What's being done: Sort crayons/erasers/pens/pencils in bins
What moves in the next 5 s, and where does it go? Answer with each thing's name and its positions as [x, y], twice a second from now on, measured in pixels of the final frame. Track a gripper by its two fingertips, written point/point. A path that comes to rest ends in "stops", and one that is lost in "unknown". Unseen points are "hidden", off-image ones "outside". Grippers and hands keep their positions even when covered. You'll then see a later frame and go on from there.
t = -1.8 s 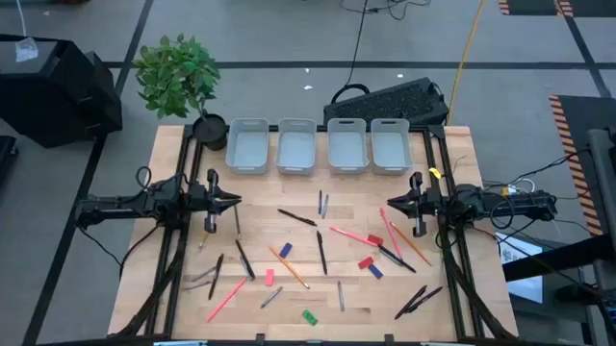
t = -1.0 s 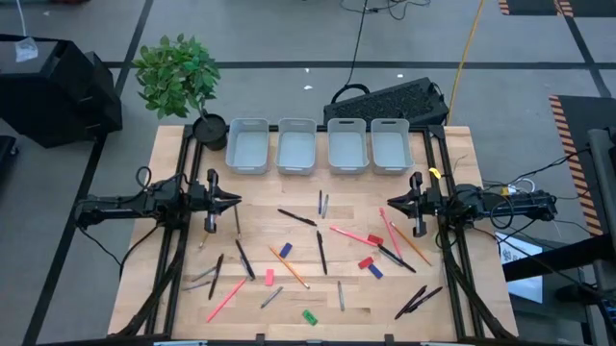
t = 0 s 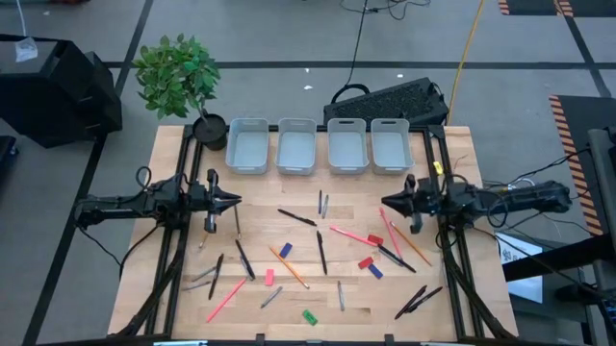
pink pencil: [354, 236] [354, 236] [354, 236] [354, 236] [354, 236] [354, 236] [356, 236] [359, 236] [357, 227] [348, 215] [336, 141]
robot's right gripper: [382, 201]/[382, 200] [349, 217]/[350, 216] [337, 249]/[338, 246] [356, 246]/[358, 238] [352, 243]/[354, 235] [355, 239]/[356, 234] [371, 242]/[371, 241] [369, 242]/[369, 241] [361, 231]/[361, 230] [350, 222]/[350, 222] [331, 147]/[332, 147]

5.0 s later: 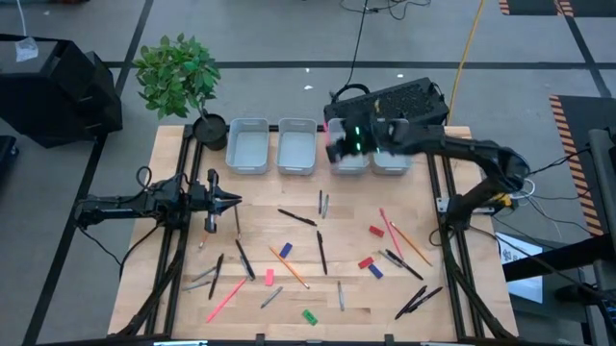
pink pencil: [336, 141] [343, 140] [344, 148] stops
pink pencil: [391, 235] [391, 235] [391, 235] [391, 235] [391, 235] [391, 235] [391, 235] [391, 235] [391, 235] [384, 226] [363, 190]
robot's right gripper: [331, 147]/[332, 147] [343, 144]/[344, 144] [346, 147]/[349, 145] [334, 160]/[338, 156] [369, 229]/[375, 225] [384, 246]/[392, 239] [386, 247]/[395, 240] [392, 246]/[399, 244] [399, 242]/[399, 242] [392, 237]/[393, 236] [361, 207]/[362, 207]

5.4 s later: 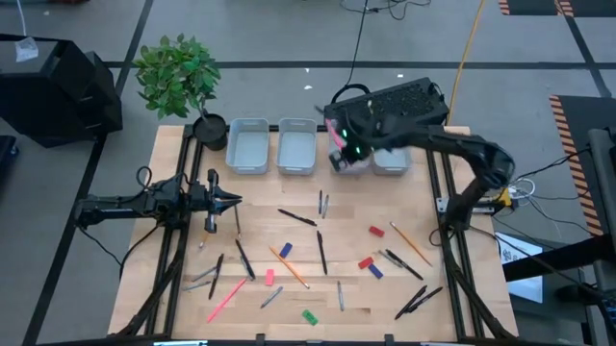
orange pencil: [411, 244] [411, 244] [411, 244] [411, 244] [411, 244] [411, 244] [407, 244] [386, 228] [352, 176] [349, 145] [348, 143]
robot's left gripper: [242, 199]/[242, 202] [242, 199]/[242, 202] [242, 199]/[242, 202] [242, 199]/[242, 202] [242, 199]/[242, 202] [242, 199]/[242, 202] [242, 199]/[242, 202] [242, 199]/[242, 202] [234, 191]/[233, 193] [231, 182]/[230, 184] [235, 177]/[235, 179]
robot's right gripper: [346, 157]/[347, 156] [354, 154]/[354, 153] [354, 162]/[358, 159] [368, 178]/[375, 173] [403, 241]/[409, 236] [409, 242]/[414, 237] [410, 240]/[411, 239] [381, 230]/[383, 230] [345, 156]/[346, 155] [346, 141]/[347, 141] [345, 137]/[346, 137]

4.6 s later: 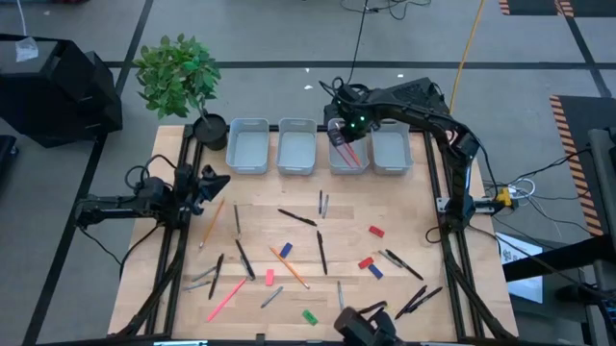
black pen: [321, 252] [321, 252] [321, 252] [321, 252] [321, 252] [321, 252] [321, 252] [323, 252] [338, 217] [374, 157] [388, 139]
robot's left gripper: [231, 178]/[230, 180] [237, 177]/[237, 179] [244, 172]/[245, 174] [244, 174]/[245, 178] [251, 205]/[251, 209] [250, 240]/[249, 245] [250, 242]/[250, 247] [250, 242]/[250, 247] [253, 232]/[253, 237] [254, 223]/[255, 227] [264, 198]/[265, 202]
robot's right gripper: [345, 141]/[346, 141] [344, 138]/[344, 137] [344, 144]/[346, 143] [333, 142]/[340, 137] [308, 222]/[312, 213] [318, 257]/[325, 251] [318, 250]/[325, 247] [327, 252]/[328, 252] [329, 225]/[330, 225] [377, 139]/[378, 138] [392, 148]/[393, 148]

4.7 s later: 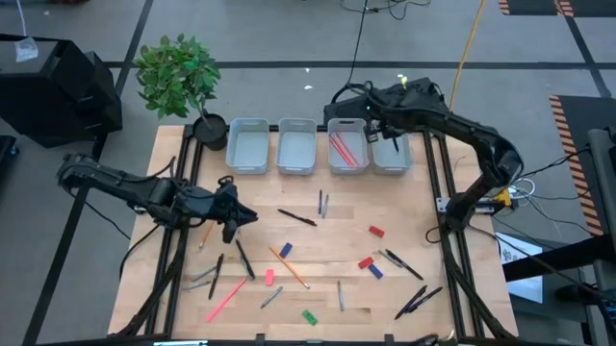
black pen: [392, 133] [386, 143] [380, 154] stops
black pen: [404, 264] [404, 264] [404, 264] [404, 264] [404, 264] hidden hidden [406, 258] [398, 214] [390, 160] [389, 144]
robot's left gripper: [258, 214]/[259, 218] [265, 194]/[266, 198] [267, 191]/[268, 195] [267, 189]/[267, 194] [267, 192]/[267, 197] [266, 198]/[267, 202] [266, 193]/[267, 197] [267, 191]/[268, 194] [268, 178]/[269, 182] [268, 172]/[268, 176] [263, 170]/[264, 174]
robot's right gripper: [390, 132]/[391, 131] [391, 156]/[393, 155] [382, 150]/[388, 148] [353, 187]/[358, 183] [382, 261]/[387, 255] [410, 271]/[415, 266] [410, 270]/[413, 266] [411, 266]/[413, 264] [396, 223]/[397, 222] [386, 156]/[388, 156] [391, 155]/[393, 154]

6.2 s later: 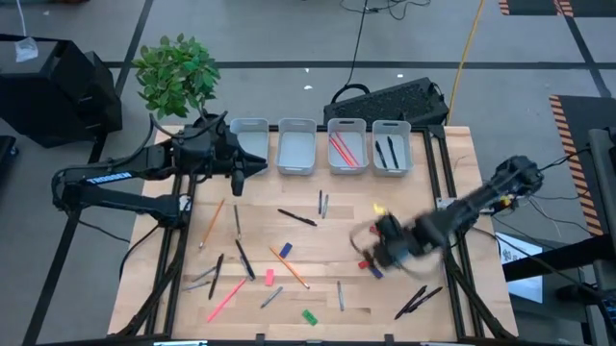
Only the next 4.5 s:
black pen: [411, 302] [411, 302] [413, 305] [407, 298] [395, 283] [386, 237] [385, 161] [392, 148] [390, 152] [390, 153]
robot's left gripper: [267, 161]/[268, 165] [266, 171]/[267, 175] [267, 180]/[267, 184] [268, 178]/[269, 182] [269, 177]/[269, 182] [264, 191]/[264, 196] [265, 181]/[266, 184] [279, 176]/[281, 179] stops
robot's right gripper: [378, 251]/[383, 248] [415, 295]/[421, 294] [413, 301]/[420, 301] [409, 294]/[415, 294] [393, 280]/[395, 280] [367, 235]/[369, 235] [387, 152]/[389, 151] [389, 143]/[391, 143] [385, 147]/[389, 146] [361, 161]/[365, 158]

